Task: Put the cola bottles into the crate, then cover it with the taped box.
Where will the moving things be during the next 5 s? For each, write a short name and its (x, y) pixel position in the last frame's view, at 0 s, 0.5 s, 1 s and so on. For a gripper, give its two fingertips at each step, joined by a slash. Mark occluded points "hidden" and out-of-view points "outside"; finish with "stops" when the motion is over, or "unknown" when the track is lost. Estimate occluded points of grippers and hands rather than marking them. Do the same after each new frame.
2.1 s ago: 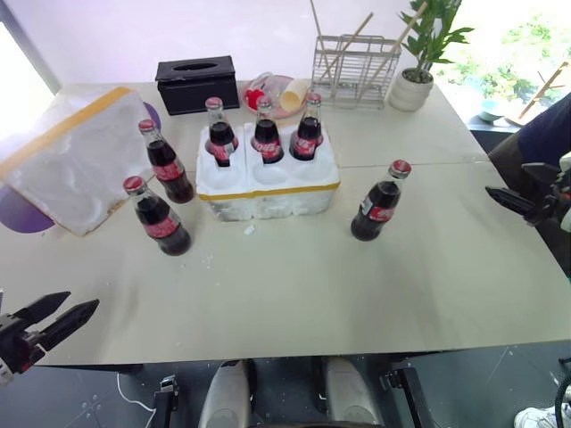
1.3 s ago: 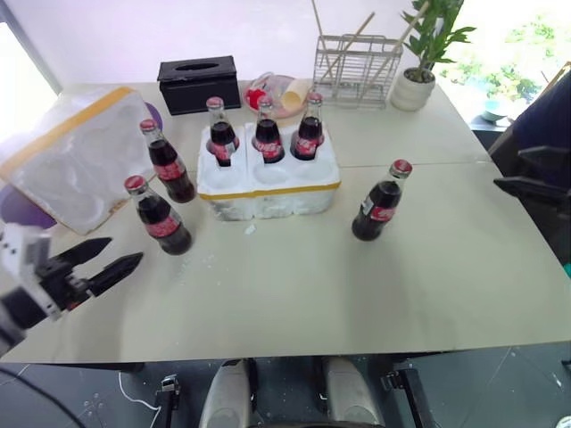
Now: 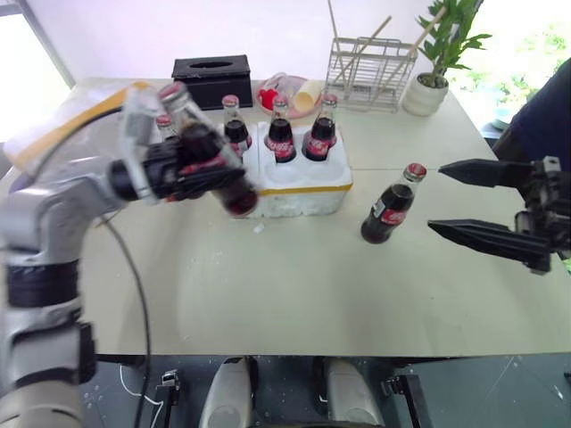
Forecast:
glass cola bottle: (212, 156) (274, 114) (273, 139) (277, 160) stops
glass cola bottle: (180, 160) (177, 160) (177, 160) (176, 161) (174, 161) (180, 159) (179, 161) (179, 157) (213, 118) (234, 157) (230, 160)
left gripper: (223, 148)/(246, 172) (284, 109)/(303, 123) (283, 136)/(299, 152) (268, 150)/(284, 172) (184, 153)/(212, 173) (161, 156)/(196, 169) (173, 152)/(205, 162) (183, 145)/(207, 155) (220, 107)/(242, 121) (243, 133)/(261, 158) (247, 132)/(256, 165)
right gripper: (437, 170)/(426, 223) (426, 178)/(408, 223) (426, 173)/(403, 215) (407, 169)/(385, 210) (393, 173)/(374, 214) (387, 174)/(370, 218) (383, 174)/(368, 223) (391, 168)/(371, 212) (401, 165)/(376, 203) (412, 179)/(381, 210) (424, 208)/(390, 224)

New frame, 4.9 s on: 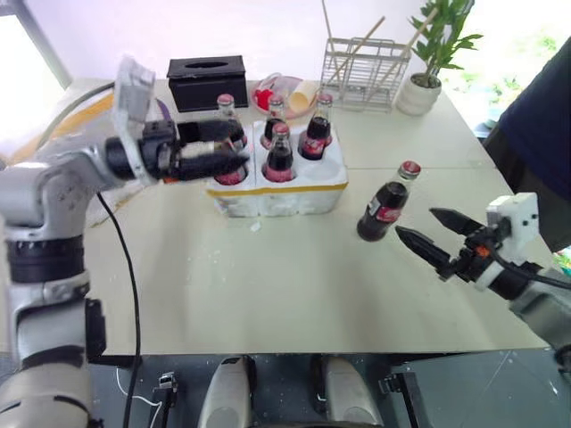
glass cola bottle: (281, 159) (281, 159) (276, 159) (274, 159) (274, 159) (267, 158) (276, 157) (275, 157) (276, 157) (280, 156) (281, 156)
glass cola bottle: (230, 160) (230, 160) (224, 160) (222, 160) (220, 161) (214, 161) (223, 159) (221, 159) (223, 158) (227, 157) (228, 157)
glass cola bottle: (387, 204) (387, 204) (401, 169) (353, 132) (314, 148) (308, 154) (322, 156) (321, 156) (321, 155) stops
white foam box with yellow tape: (85, 151) (88, 151) (79, 154) (76, 155) (76, 155) (71, 157) (80, 152) (79, 149) (86, 138) (93, 126) (165, 33)
left gripper: (243, 126)/(250, 159) (266, 158)/(278, 192) (258, 172)/(275, 203) (240, 164)/(259, 190) (227, 161)/(248, 190) (66, 188)/(65, 199) (20, 202)/(14, 212) (38, 190)/(54, 215) (45, 179)/(64, 204) (50, 167)/(61, 185) (103, 59)/(109, 74)
right gripper: (428, 210)/(394, 226) (405, 201)/(371, 214) (400, 164)/(368, 175) (355, 131)/(322, 141) (325, 143)/(297, 159) (386, 114)/(363, 146) (392, 104)/(377, 151) (405, 101)/(385, 148) (405, 115)/(383, 162) (401, 131)/(382, 177) (404, 135)/(382, 180)

